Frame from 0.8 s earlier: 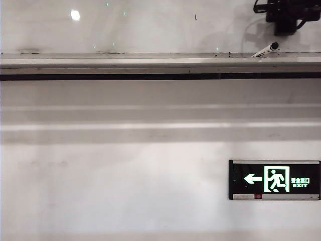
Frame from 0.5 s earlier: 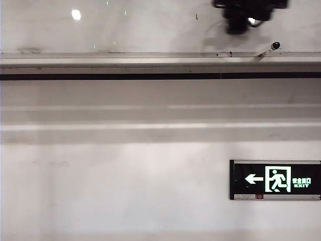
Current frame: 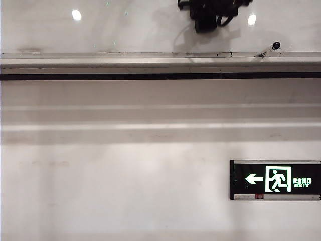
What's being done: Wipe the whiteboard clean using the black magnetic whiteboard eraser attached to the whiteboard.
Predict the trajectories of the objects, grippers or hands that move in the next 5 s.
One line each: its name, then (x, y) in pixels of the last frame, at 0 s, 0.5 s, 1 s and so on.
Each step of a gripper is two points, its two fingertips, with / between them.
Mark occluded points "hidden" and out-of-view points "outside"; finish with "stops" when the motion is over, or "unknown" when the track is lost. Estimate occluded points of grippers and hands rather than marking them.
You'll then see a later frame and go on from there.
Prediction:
black whiteboard eraser: (205, 17) (203, 17) (208, 19) (218, 19) (214, 23) (226, 14) (241, 1) stops
black robot gripper: (193, 13)/(217, 11) (191, 12)/(215, 9) (195, 12)/(219, 8) (205, 12)/(229, 7) (201, 16)/(225, 10) (199, 19)/(223, 12) outside outside outside outside outside

